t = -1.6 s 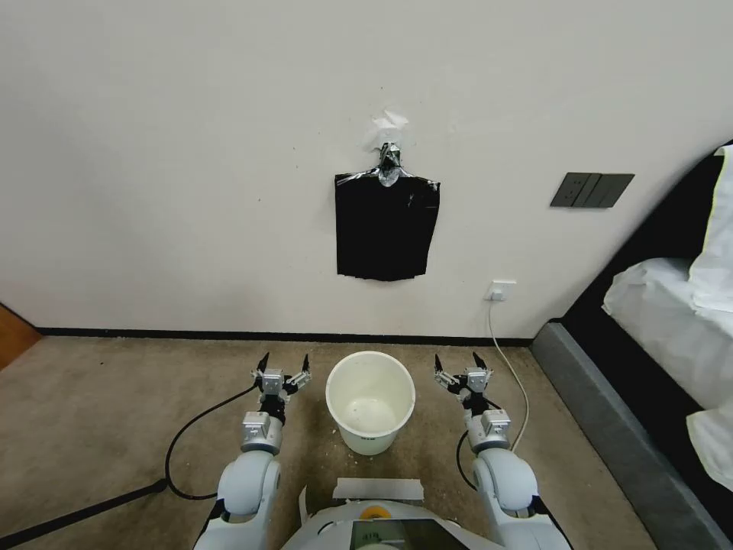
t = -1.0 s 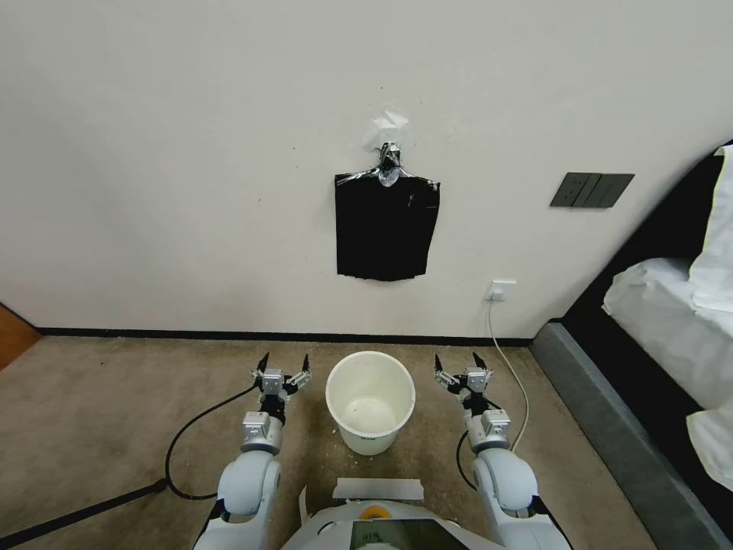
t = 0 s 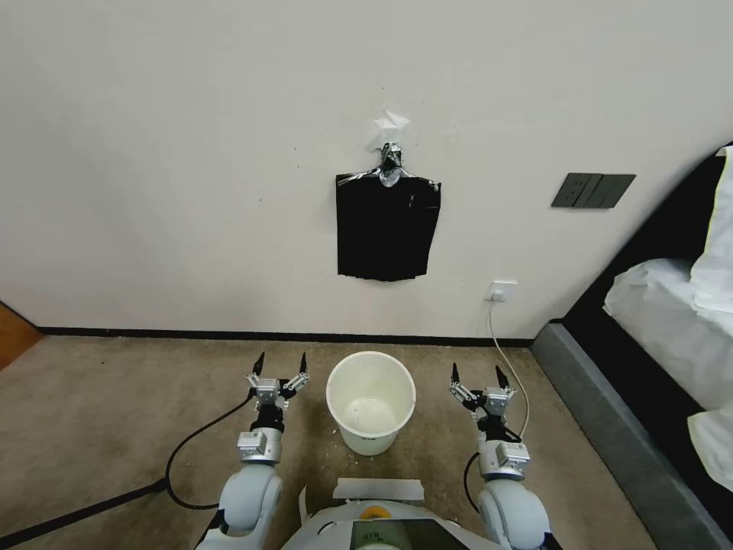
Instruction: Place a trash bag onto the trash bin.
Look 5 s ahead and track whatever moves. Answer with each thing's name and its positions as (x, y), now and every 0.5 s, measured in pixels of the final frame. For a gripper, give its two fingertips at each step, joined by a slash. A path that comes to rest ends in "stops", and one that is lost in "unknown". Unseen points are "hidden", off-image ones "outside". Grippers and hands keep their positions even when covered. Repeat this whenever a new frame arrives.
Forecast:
robot's left gripper: (266, 355)/(306, 355) (261, 358)/(301, 359) (247, 366)/(289, 366) (233, 365)/(276, 363) (219, 367)/(263, 364) (214, 365)/(258, 361) (214, 364)/(258, 360) (214, 363)/(258, 358) (215, 364)/(260, 359) (222, 361)/(266, 357) (226, 358)/(270, 355)
robot's right gripper: (495, 366)/(454, 363) (479, 352)/(441, 348) (427, 276)/(410, 256) (394, 218)/(387, 187) (390, 189)/(382, 155) (384, 173)/(376, 141) (386, 165)/(383, 153) (384, 167)/(384, 167) (381, 192)/(381, 192) (378, 240)/(378, 240) (376, 270)/(376, 270)

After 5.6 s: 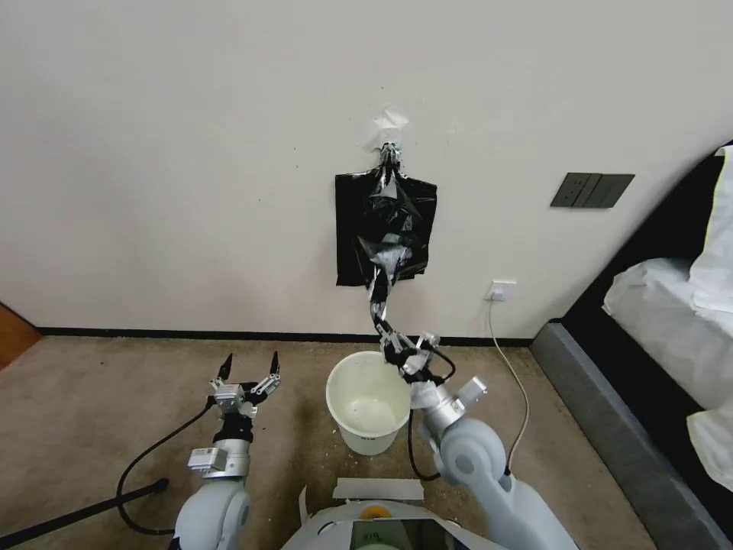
black plastic trash bag: (386, 233) (384, 237) (384, 239) (401, 236) (420, 235) (396, 233) (391, 232) (385, 232) stops
robot's left gripper: (233, 356)/(276, 353) (237, 355)/(279, 352) (240, 354)/(282, 352) (240, 350)/(282, 348) (242, 350)/(285, 348) (241, 349)/(284, 348) (248, 352)/(293, 351) (246, 350)/(289, 348) (245, 352)/(288, 349) (241, 350)/(284, 346) (240, 345)/(283, 342)
robot's right gripper: (373, 313)/(373, 313) (369, 328)/(369, 328) (370, 333)/(370, 333) (412, 328)/(398, 329) (455, 326)/(415, 338) (465, 329)/(422, 341) (445, 281)/(404, 307) (389, 227)/(354, 260) (378, 228)/(347, 261) (383, 234)/(364, 253) (386, 237)/(384, 238)

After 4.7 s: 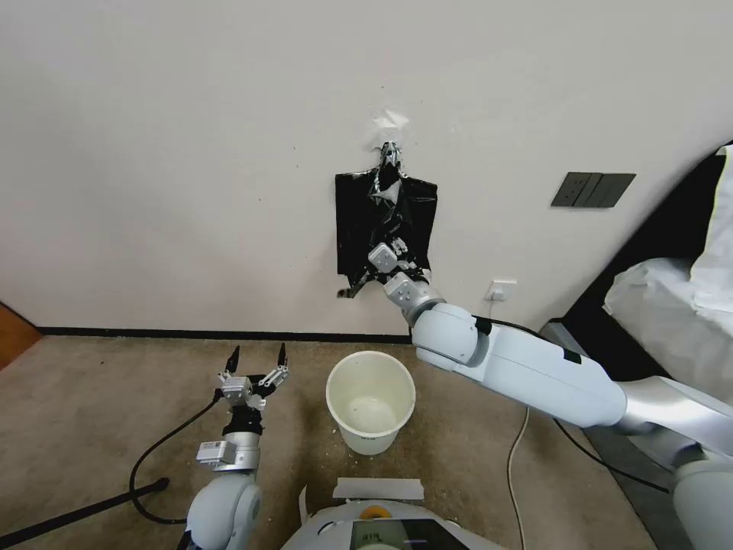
robot's left gripper: (240, 349)/(283, 345) (240, 336)/(284, 334) (250, 266)/(296, 278) (292, 202)/(333, 232) (332, 203)/(357, 243) (343, 213)/(357, 254) (319, 188)/(344, 226) (318, 192)/(340, 217) (328, 205)/(334, 212) (322, 221)/(322, 221) (324, 241)/(324, 241)
robot's right gripper: (383, 234)/(371, 246) (384, 228)/(384, 228) (392, 231)/(392, 231) (390, 225)/(390, 225) (392, 221)/(392, 221) (390, 221)/(390, 221) (392, 224)/(392, 224) (392, 228)/(392, 228) (392, 233)/(392, 233) (400, 240)/(400, 240) (413, 258)/(413, 258)

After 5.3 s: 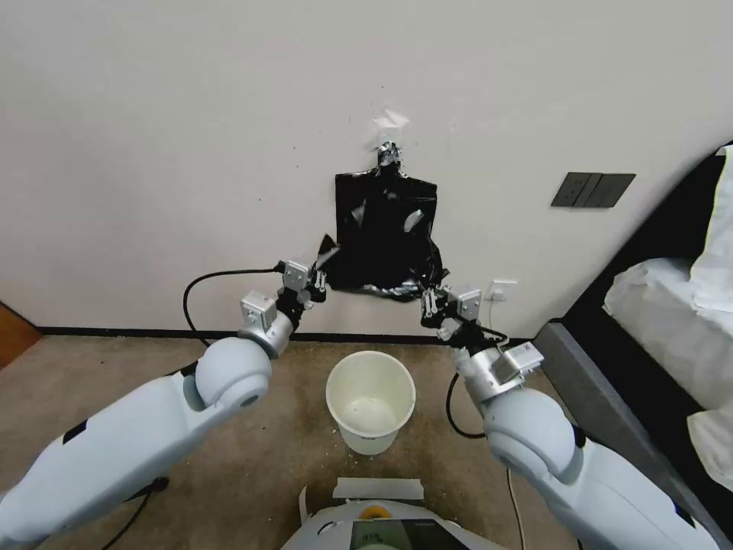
black plastic trash bag: (381, 251) (376, 285) (371, 319) (380, 347) (378, 362) (375, 374) (371, 385) (368, 389) (366, 392) (366, 399) (365, 403)
robot's left gripper: (329, 258)/(330, 258) (329, 269)/(329, 269) (331, 287)/(331, 287) (339, 309)/(339, 309) (348, 341)/(348, 341) (333, 359)/(333, 359) (329, 384)/(329, 384) (324, 399)/(324, 399) (324, 402)/(324, 402) (321, 418)/(321, 419) (319, 425)/(319, 425)
robot's right gripper: (417, 268)/(416, 268) (419, 304)/(419, 304) (410, 337)/(410, 337) (408, 372)/(408, 372) (428, 366)/(427, 366) (416, 376)/(416, 376) (404, 395)/(404, 395) (412, 407)/(412, 407) (400, 410)/(400, 410) (406, 419)/(406, 419) (401, 421)/(401, 421)

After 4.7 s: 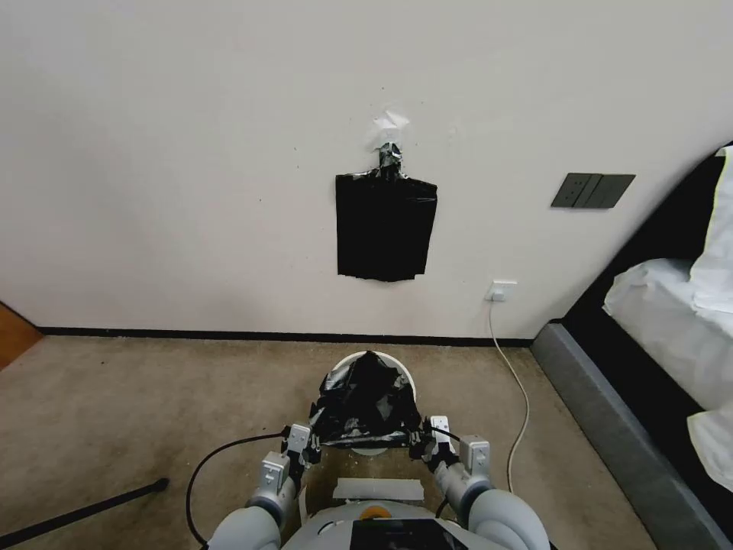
robot's left gripper: (318, 422)/(319, 422) (319, 425)/(319, 425) (318, 421)/(318, 421) (316, 418)/(316, 418) (302, 416)/(320, 419) (289, 414)/(326, 420) (278, 392)/(318, 396) (258, 378)/(301, 382) (253, 385)/(298, 389) stops
robot's right gripper: (405, 423)/(404, 423) (402, 427)/(402, 427) (402, 424)/(402, 424) (406, 420)/(403, 420) (418, 427)/(397, 425) (433, 434)/(397, 434) (439, 407)/(401, 411) (414, 348)/(384, 365) (401, 335)/(381, 352) (390, 346)/(376, 360) (382, 355)/(377, 359)

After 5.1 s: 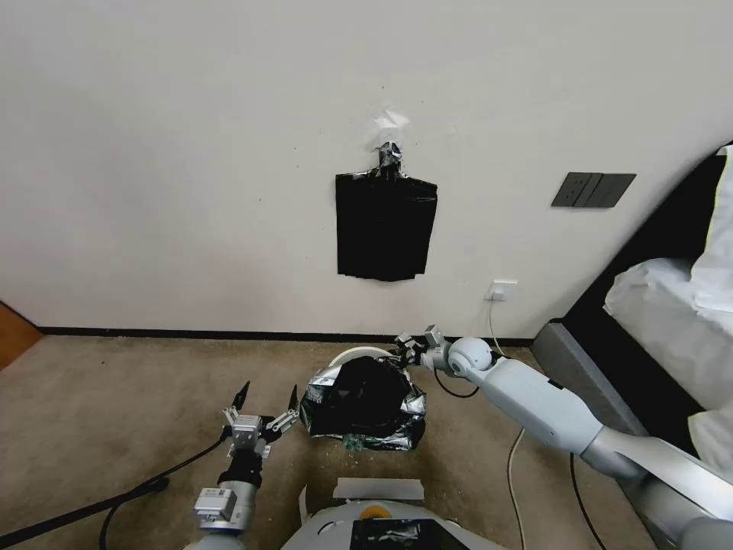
black plastic trash bag: (363, 404) (366, 404) (364, 387) (366, 373) (359, 383) (359, 390) stops
white trash bin: (366, 398) (370, 394) (374, 379) (382, 374) (375, 386) (374, 393) stops
robot's left gripper: (250, 385)/(296, 387) (248, 381)/(294, 382) (252, 372)/(298, 373) (254, 367)/(299, 370) (251, 367)/(296, 369) (253, 368)/(298, 370) (263, 370)/(307, 373) (267, 374)/(312, 376) (284, 371)/(326, 376) (310, 374)/(346, 378) (325, 367)/(359, 371)
robot's right gripper: (381, 356)/(379, 359) (389, 352)/(387, 353) (403, 348)/(401, 348) (424, 354)/(421, 353) (413, 377)/(411, 376) (415, 389)/(409, 386) (421, 358)/(396, 356) (398, 358)/(370, 365) (392, 365)/(379, 368) (384, 365)/(384, 365) (387, 364)/(386, 364)

